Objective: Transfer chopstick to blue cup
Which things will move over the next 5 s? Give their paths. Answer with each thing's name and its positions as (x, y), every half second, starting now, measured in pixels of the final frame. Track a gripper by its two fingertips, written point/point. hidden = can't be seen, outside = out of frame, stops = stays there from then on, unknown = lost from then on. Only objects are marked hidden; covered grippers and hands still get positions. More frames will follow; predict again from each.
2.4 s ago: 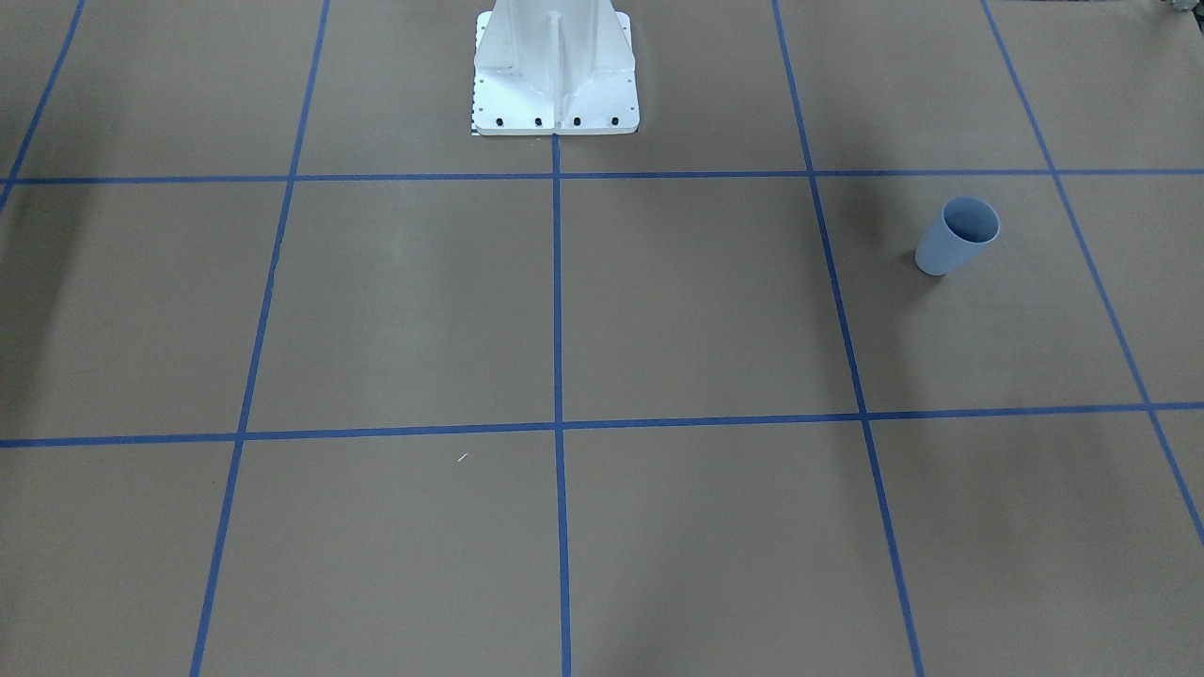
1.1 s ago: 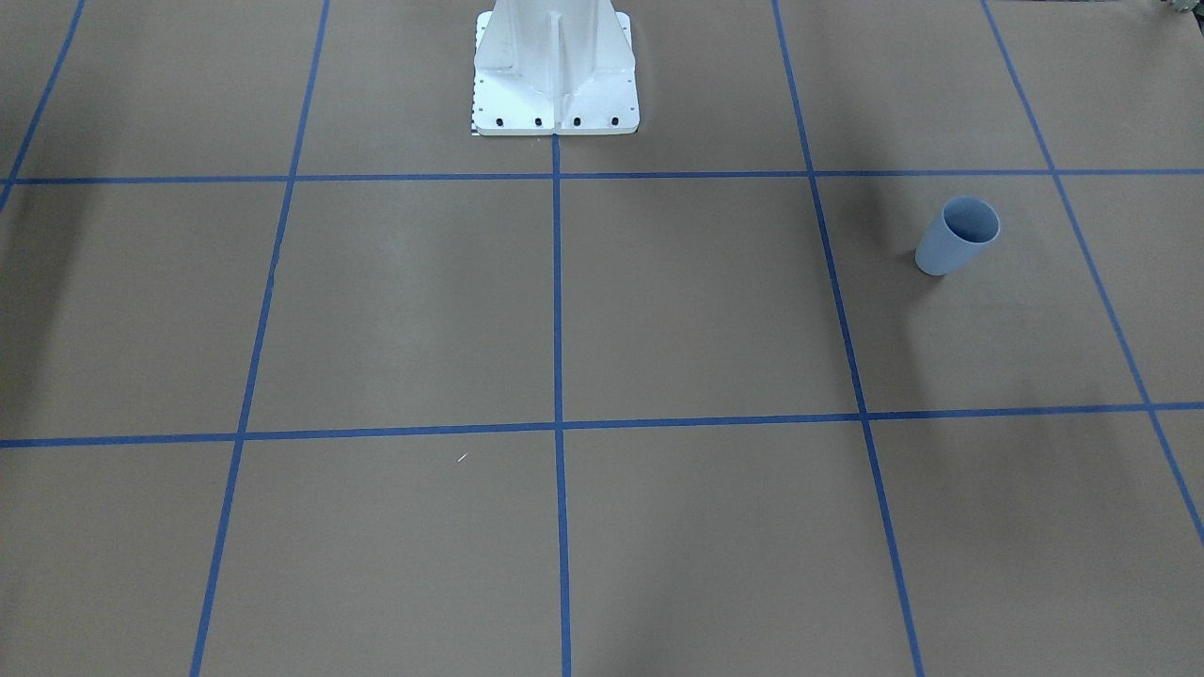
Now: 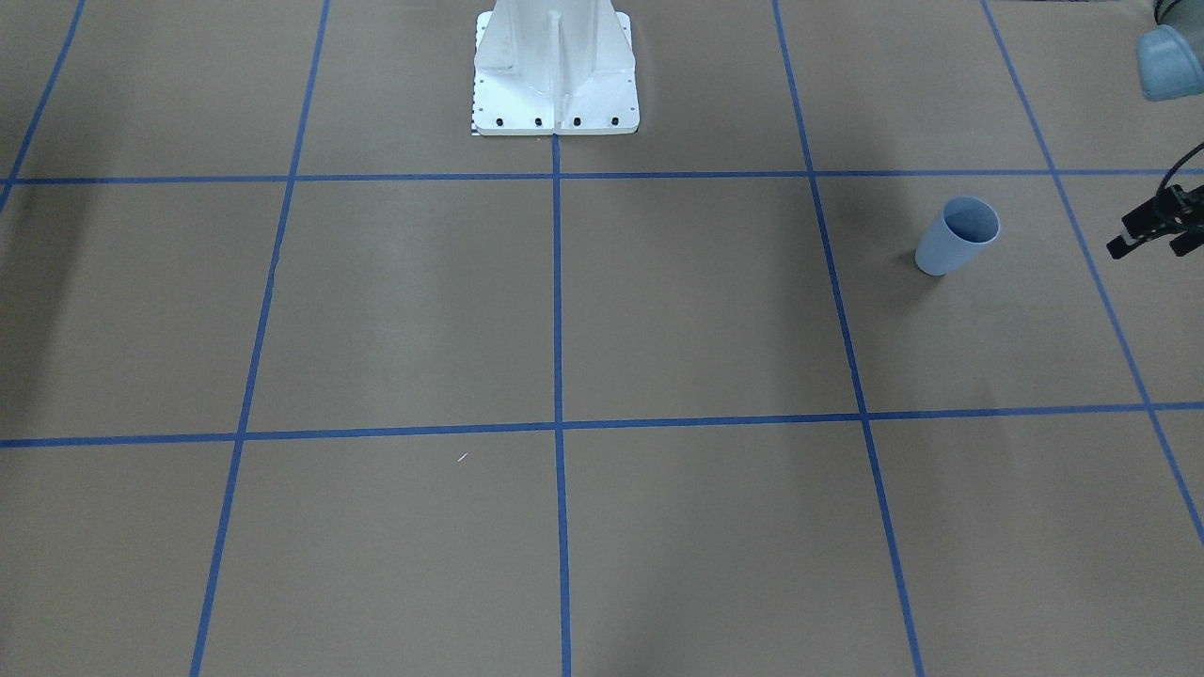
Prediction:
blue cup: (956, 235) (956, 235) (956, 235) (956, 235) (956, 235) (941, 237) (854, 251) (758, 265) (623, 288) (578, 308) (563, 327)
robot's left gripper: (1178, 253)/(1118, 255) (1051, 238)/(1000, 237) (1029, 222)/(979, 219) (1023, 221)/(975, 217) (1011, 226)/(966, 223) (982, 231)/(976, 231) (943, 218)/(941, 218) (785, 257)/(782, 258) (642, 265)/(639, 266) (600, 307)/(597, 308) (598, 308)/(591, 310)

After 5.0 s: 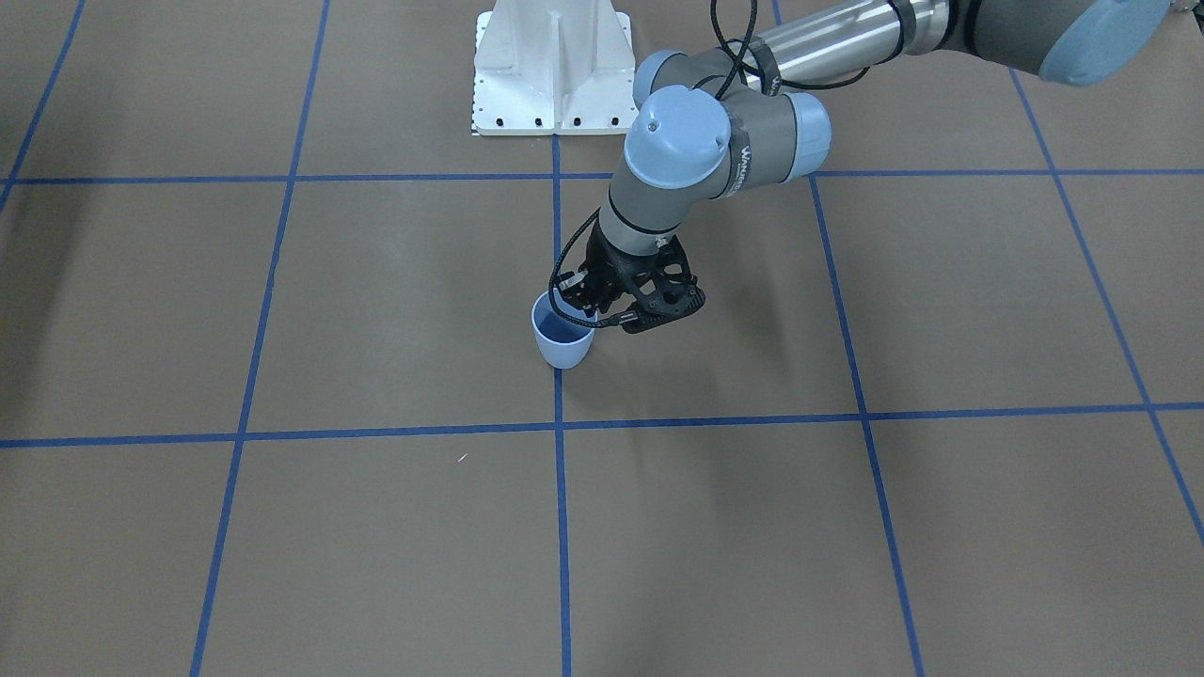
robot's left gripper: (598, 308)/(591, 310) (614, 282)/(568, 294) (659, 228)/(590, 244) (723, 215)/(651, 229) (748, 215)/(675, 228) (902, 232)/(822, 235) (996, 239)/(915, 243) (1004, 240)/(922, 245) stops

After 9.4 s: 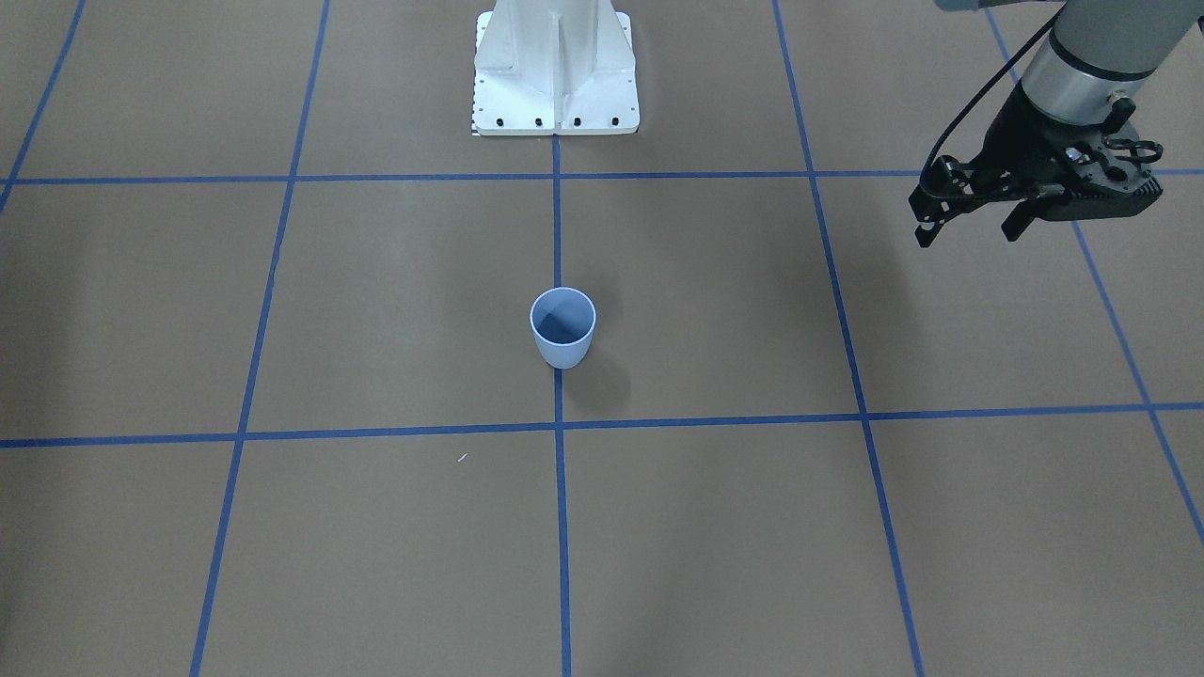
pink chopstick: hidden (21, 307) (110, 292) (263, 267) (417, 241) (511, 233) (533, 244) (550, 257) (545, 277) (542, 288) (542, 288)
robot's left gripper: (1003, 236)/(922, 241) (1001, 239)/(922, 245) (1028, 249)/(949, 256) (1055, 263)/(974, 271) (1067, 268)/(985, 277) (1076, 270)/(993, 279) (1093, 272)/(1010, 280) (1109, 276)/(1026, 283) (1110, 276)/(1027, 284) (1124, 277)/(1040, 284) (1154, 275)/(1067, 279)
robot's right gripper: outside outside (133, 215)/(123, 219) (369, 184)/(360, 187) (458, 173)/(450, 176) (499, 175)/(492, 177) (522, 178)/(514, 181) (539, 203)/(532, 206) (556, 200)/(504, 217) (465, 208)/(380, 230) (206, 252)/(108, 268)

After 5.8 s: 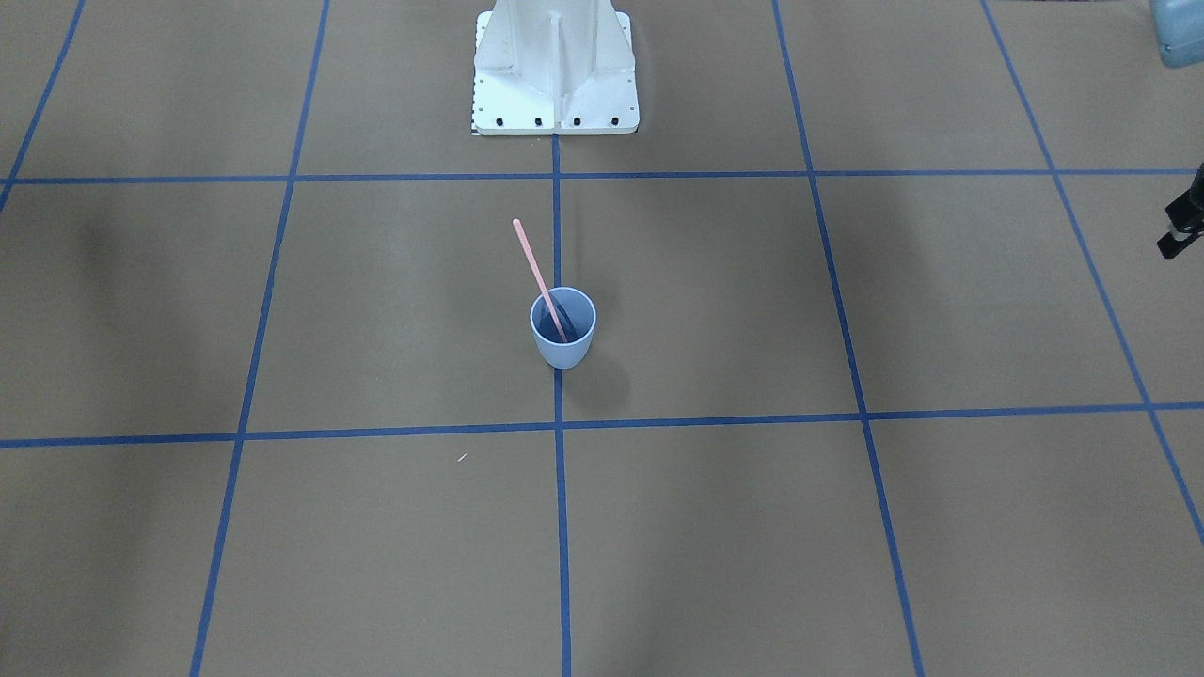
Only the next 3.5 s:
robot's left gripper: outside/(1167, 252) outside outside outside outside stops

